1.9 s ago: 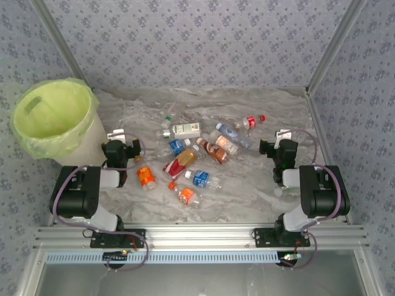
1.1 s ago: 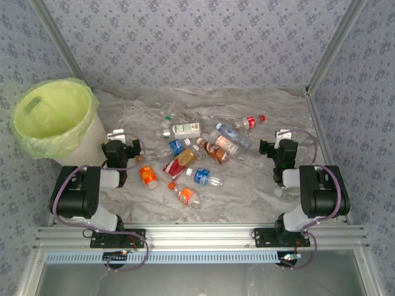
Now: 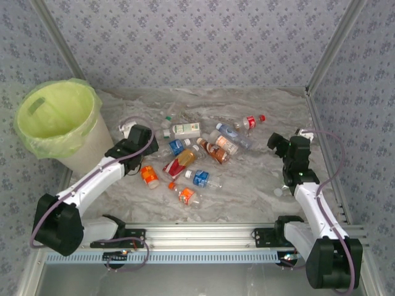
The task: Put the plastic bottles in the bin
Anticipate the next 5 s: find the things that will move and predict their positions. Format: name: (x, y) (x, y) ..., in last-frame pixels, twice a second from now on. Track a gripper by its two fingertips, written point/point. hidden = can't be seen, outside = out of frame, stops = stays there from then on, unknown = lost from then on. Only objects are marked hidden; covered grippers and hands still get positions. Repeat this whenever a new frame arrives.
orange-label bottle: (147, 173) (147, 173) (147, 173) (132, 129) (80, 90) (76, 91) (86, 100) hidden hidden hidden hidden
white bin with green liner: (64, 125) (64, 125) (64, 125) (64, 125) (64, 125) (68, 125) (73, 124) (76, 123) (77, 123) (78, 126) (81, 133)
robot's left gripper: (128, 147)/(149, 140) (135, 177)/(153, 167) (144, 178)/(154, 172) (133, 142)/(145, 138) (70, 89)/(85, 82) (60, 108)/(71, 99) (80, 106)/(89, 97) (83, 107)/(96, 96) (77, 108)/(93, 93) (107, 109)/(125, 97) (115, 118)/(133, 108)
robot's right gripper: (277, 136)/(296, 147) (272, 138)/(291, 150) (267, 139)/(287, 149) (263, 135)/(283, 144) (259, 134)/(279, 141) (259, 138)/(280, 146) (259, 140)/(280, 148) (258, 141)/(279, 148) (251, 143)/(272, 148) (244, 137)/(263, 134) (237, 137)/(250, 132)

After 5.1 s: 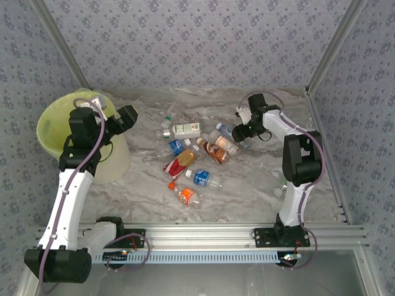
pale blue clear bottle: (234, 136) (233, 135) (233, 134) (236, 127) (231, 123) (216, 123) (203, 124) (194, 126) (168, 114) (143, 102) hidden
white bin with green liner: (82, 134) (83, 135) (83, 135) (80, 134) (77, 133) (72, 130) stops
robot's left gripper: (115, 119)/(133, 109) (113, 120)/(132, 110) (91, 115)/(114, 103) (137, 127)/(159, 121) (122, 137)/(143, 129) (148, 135)/(167, 129) (178, 124)/(193, 119) (188, 121)/(196, 117) (173, 117)/(183, 115) (113, 82)/(129, 80) (44, 98)/(59, 90)
robot's right gripper: (236, 138)/(249, 133) (235, 144)/(248, 139) (237, 147)/(248, 142) (241, 142)/(249, 138) (241, 139)/(249, 136) (228, 141)/(236, 137) (206, 142)/(214, 137) (195, 145)/(203, 137) (203, 134)/(223, 122) (239, 119)/(261, 125) (244, 118)/(264, 126)

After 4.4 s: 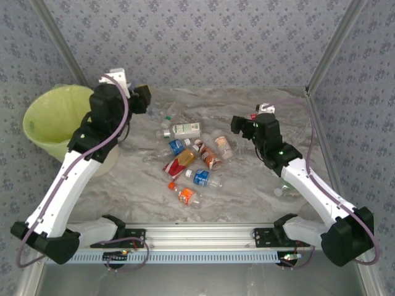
pale blue clear bottle: (143, 102) hidden hidden hidden hidden hidden hidden (74, 142) stops
blue-label bottle: (173, 149) (173, 149) (173, 149) (173, 149) (173, 149) (173, 149) (173, 149) (174, 148) (175, 147) (176, 143) (177, 134)
robot's left gripper: (130, 89)/(144, 87) (51, 90)/(67, 83) (48, 121)/(62, 113) (45, 126)/(67, 111) (65, 109)/(88, 93) (132, 102)/(154, 97) (154, 126)/(175, 133) (157, 146)/(170, 155) (160, 147)/(171, 155) (164, 150)/(172, 157) (167, 140)/(175, 147)
robot's right gripper: (237, 118)/(260, 122) (245, 118)/(265, 125) (245, 118)/(265, 126) (248, 121)/(269, 130) (247, 123)/(268, 132) (248, 122)/(268, 131) (249, 122)/(269, 131) (249, 123)/(270, 132) (248, 124)/(268, 132) (248, 124)/(268, 132) (242, 124)/(263, 130)

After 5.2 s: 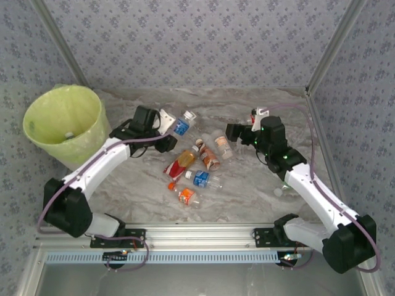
blue-label bottle: (178, 131) (152, 101) (136, 84) hidden hidden hidden hidden hidden hidden hidden hidden
red-label bottle with red cap: (253, 120) (253, 120) (253, 120) (253, 120) (253, 120) hidden (253, 120) (253, 120) (252, 121) (248, 124) (243, 124)
robot's left gripper: (166, 135)/(174, 141) (152, 111)/(161, 114) (103, 93)/(115, 91) (66, 117)/(75, 110) (70, 126)/(85, 112) (80, 120)/(98, 104) (105, 113)/(124, 105) (117, 117)/(135, 113) (124, 126)/(139, 119) (130, 127)/(144, 119) (131, 130)/(145, 121)
robot's right gripper: (230, 125)/(250, 126) (223, 125)/(244, 122) (223, 125)/(244, 121) (222, 125)/(244, 122) (223, 125)/(245, 122) (232, 119)/(254, 120) (252, 109)/(273, 114) (257, 99)/(275, 107) (246, 102)/(262, 109) (242, 117)/(257, 124) (237, 130)/(251, 130)

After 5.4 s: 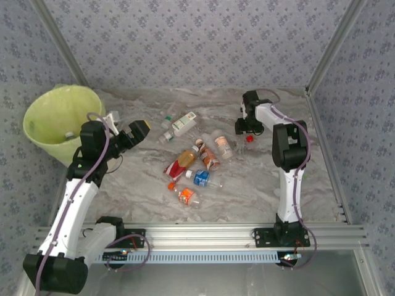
red-label bottle with red cap: (245, 126) (235, 126) (225, 127) (202, 128) (199, 127) (193, 129) (171, 115) (115, 91) hidden (75, 121) hidden
robot's left gripper: (135, 135)/(148, 125) (154, 137)/(168, 130) (181, 127)/(193, 126) (191, 120)/(201, 119) (191, 117)/(199, 117) (184, 116)/(193, 116) (157, 101)/(170, 102) (102, 86)/(120, 85) (48, 103)/(65, 94) (61, 120)/(74, 110) (63, 129)/(80, 114)
robot's right gripper: (240, 132)/(252, 132) (238, 123)/(251, 122) (215, 132)/(226, 127) (193, 140)/(202, 132) (190, 139)/(198, 131) (191, 137)/(208, 125) (213, 122)/(236, 116) (227, 118)/(252, 117) (232, 118)/(256, 119) stops

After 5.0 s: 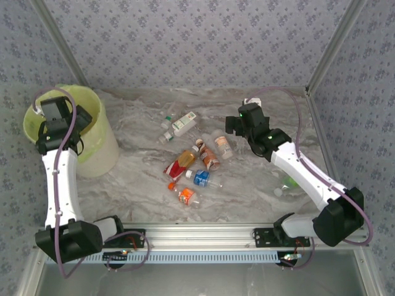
frosted bottle with peach label: (222, 146) (222, 146) (222, 146) (222, 146) (222, 146) (223, 145) (224, 133) (217, 131) (208, 132) (201, 133) (194, 136)
robot's left gripper: (64, 129)/(80, 115) (69, 118)/(89, 101) (111, 103)/(131, 96) (116, 106)/(136, 100) (115, 110)/(135, 103) (118, 110)/(137, 103) (144, 110)/(161, 104) (184, 116)/(199, 113) (195, 118)/(207, 116) (198, 117)/(206, 116) (186, 121)/(196, 121)
robot's right gripper: (232, 120)/(257, 121) (232, 123)/(256, 124) (229, 144)/(249, 142) (225, 154)/(240, 152) (220, 154)/(234, 151) (223, 156)/(233, 154) (223, 146)/(234, 144) (207, 143)/(216, 139) (197, 145)/(204, 140) (194, 145)/(203, 140) (197, 148)/(213, 138)

